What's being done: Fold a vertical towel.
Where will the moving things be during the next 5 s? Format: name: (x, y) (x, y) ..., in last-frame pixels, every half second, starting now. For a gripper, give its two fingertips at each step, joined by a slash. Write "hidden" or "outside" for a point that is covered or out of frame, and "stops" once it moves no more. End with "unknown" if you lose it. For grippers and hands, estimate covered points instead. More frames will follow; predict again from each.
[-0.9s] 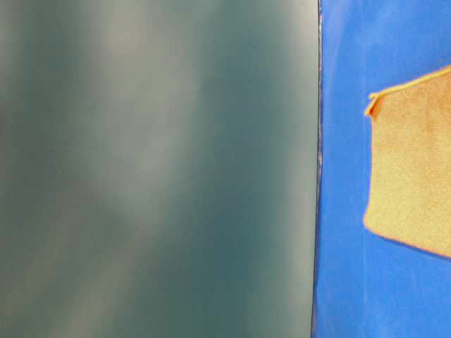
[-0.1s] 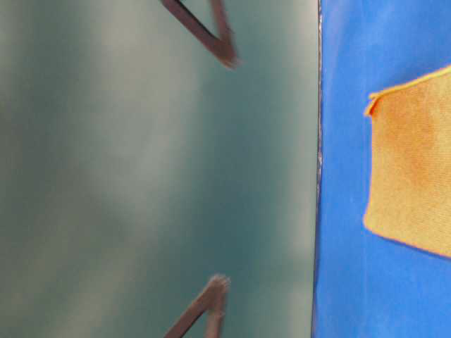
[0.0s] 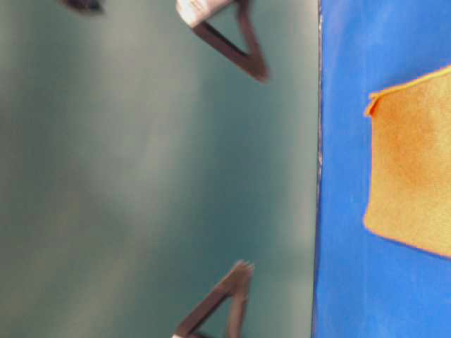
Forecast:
orange towel: (416, 165) (416, 165) (416, 165) (415, 164) (394, 154) (382, 153) (370, 154) (384, 152) (416, 147) (421, 146) (420, 148)
left gripper: (243, 262)/(252, 266) (345, 220)/(353, 225) (376, 213)/(383, 217) (372, 216)/(377, 219) (322, 204)/(326, 208) (300, 204)/(305, 208) (277, 214)/(282, 218) (328, 229)/(334, 234) (420, 239)/(428, 246) (445, 240)/(449, 247) (434, 250)/(450, 270)
right gripper: (262, 81)/(268, 77) (351, 111)/(357, 105) (380, 113)/(385, 107) (375, 109)/(380, 104) (330, 103)/(335, 99) (308, 103)/(313, 99) (279, 100)/(284, 96) (320, 86)/(326, 81) (400, 70)/(407, 64) (419, 67)/(426, 60) (417, 62)/(436, 52)

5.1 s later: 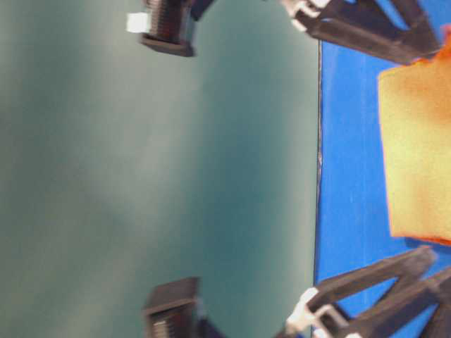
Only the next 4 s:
left gripper: (431, 252)/(450, 275) (270, 281)/(283, 310) outside outside outside outside outside outside outside
right gripper: (416, 61)/(438, 51) (212, 54)/(222, 46) outside outside outside outside outside outside outside

